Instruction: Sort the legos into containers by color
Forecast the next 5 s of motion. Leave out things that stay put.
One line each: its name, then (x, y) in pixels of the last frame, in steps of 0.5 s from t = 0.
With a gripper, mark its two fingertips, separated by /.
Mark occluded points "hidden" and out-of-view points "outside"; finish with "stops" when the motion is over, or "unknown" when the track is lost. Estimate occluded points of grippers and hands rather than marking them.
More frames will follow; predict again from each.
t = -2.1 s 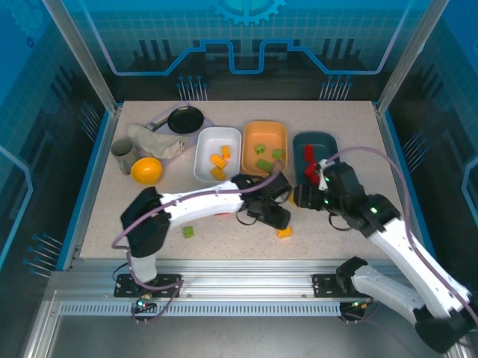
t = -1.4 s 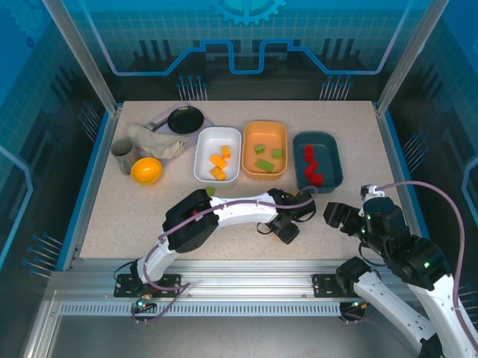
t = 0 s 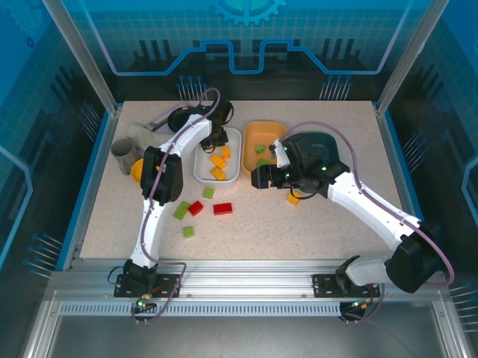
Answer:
long red lego brick: (223, 209) (223, 209) (223, 209) (223, 209) hidden hidden (324, 164) (328, 167) stops
robot's left gripper: (208, 147)/(215, 145) (206, 145)/(223, 140) (180, 175)/(198, 165) (161, 210)/(180, 198) (158, 220)/(177, 208) (191, 209)/(209, 202) (212, 194)/(230, 189) (233, 191)/(252, 190) (280, 193)/(298, 200) (284, 195)/(301, 202) (283, 197)/(291, 200)
robot's right gripper: (253, 180)/(271, 179) (236, 208)/(253, 194) (228, 221)/(239, 198) (222, 217)/(232, 197) (225, 212)/(229, 206) (290, 165)/(298, 163) (321, 165)/(328, 165) (315, 160)/(333, 160) (319, 184)/(339, 189) (329, 207)/(350, 214) (327, 210)/(347, 217)

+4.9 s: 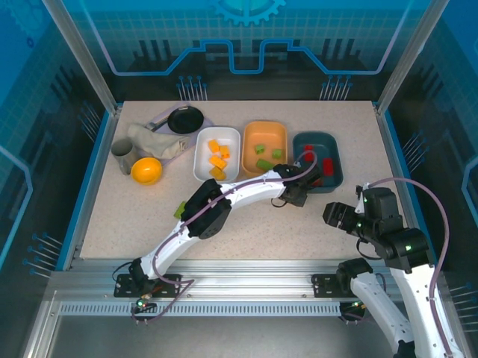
robot's left gripper: (288, 196)/(296, 199) (242, 167)/(252, 166) (205, 160)/(215, 158) (199, 160)/(215, 158) (187, 153)/(206, 146) (147, 205)/(166, 191) (137, 220)/(155, 205) (136, 221)/(154, 206) (147, 214)/(165, 200) (195, 192)/(214, 185) (212, 186)/(231, 181)
robot's right gripper: (328, 210)/(349, 218) (298, 204)/(317, 203) (267, 203)/(286, 197) (263, 203)/(282, 195) (239, 211)/(256, 198) (194, 223)/(209, 204) (190, 219)/(205, 204) (194, 215)/(204, 205) (204, 201)/(213, 193) (297, 153)/(309, 154) (314, 145)/(323, 151)

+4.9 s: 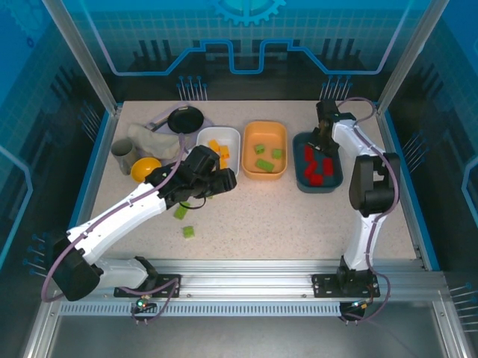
small green lego brick: (208, 192) (208, 192) hidden hidden hidden hidden hidden hidden hidden hidden (256, 148)
robot's left gripper: (212, 186)/(231, 181) (210, 189)/(229, 184) (190, 192)/(208, 186) (197, 199)/(215, 199) (202, 193)/(214, 195) (204, 192)/(212, 193) (241, 160)/(249, 160) (249, 159)/(256, 159) (249, 154)/(259, 154) (243, 141)/(259, 139) (179, 178)/(197, 169)
robot's right gripper: (314, 147)/(324, 153) (310, 139)/(325, 150) (263, 153)/(283, 154) (258, 199)/(275, 194) (262, 201)/(279, 197) (270, 200)/(288, 196) (287, 176)/(305, 179) (291, 174)/(309, 179) (291, 181)/(309, 185) (287, 188)/(305, 191) (227, 219)/(243, 204)

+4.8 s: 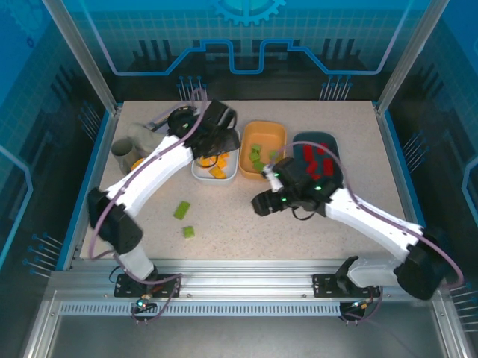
long green lego brick: (181, 210) (181, 210) (181, 210) (181, 210) hidden hidden hidden (267, 144) stops
robot's left gripper: (214, 148)/(232, 142) (145, 208)/(163, 196) (125, 228)/(143, 214) (123, 231)/(142, 218) (127, 230)/(146, 218) (158, 222)/(175, 212) (198, 195)/(214, 186) (208, 181)/(224, 173) (185, 183)/(202, 175) (141, 205)/(159, 193) (133, 214)/(150, 201)
robot's right gripper: (257, 205)/(275, 197) (197, 217)/(213, 203) (176, 216)/(198, 209) (176, 213)/(196, 209) (191, 210)/(196, 208) (208, 189)/(215, 187) (255, 143)/(261, 144) (263, 143)/(272, 143) (243, 147)/(260, 143) (191, 224)/(206, 205) (190, 246)/(199, 222)

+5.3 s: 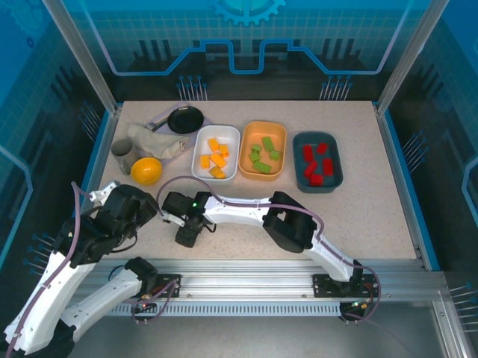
long red lego brick: (328, 167) (328, 167) (328, 167) hidden hidden (328, 167) (328, 167) (327, 162) (326, 157) stops
small red lego brick: (322, 148) (322, 148) (322, 148) hidden hidden hidden (322, 148) (323, 144) (325, 139) stops
dark teal container: (317, 162) (317, 162) (317, 162) (317, 162) (317, 162) (317, 162) (317, 162) (317, 156) (317, 148) stops
yellow bowl: (146, 171) (146, 171) (146, 171) (146, 171) (146, 171) hidden (146, 171) (147, 169) (147, 168) (153, 161) (153, 160)
robot's left gripper: (132, 215)/(149, 202) (134, 216)/(151, 203) (149, 215)/(166, 203) (185, 201)/(202, 192) (208, 179)/(224, 171) (207, 161)/(230, 149) (154, 176)/(181, 164) (138, 197)/(166, 192) (140, 181)/(165, 175) (141, 170)/(166, 164) (148, 164)/(173, 160)
robot's right gripper: (187, 239)/(195, 220) (189, 231)/(194, 221) (199, 213)/(204, 207) (250, 153)/(258, 151) (252, 135)/(259, 136) (248, 135)/(267, 139) (308, 144)/(338, 148) (321, 186)/(349, 185) (312, 167)/(337, 166) stops

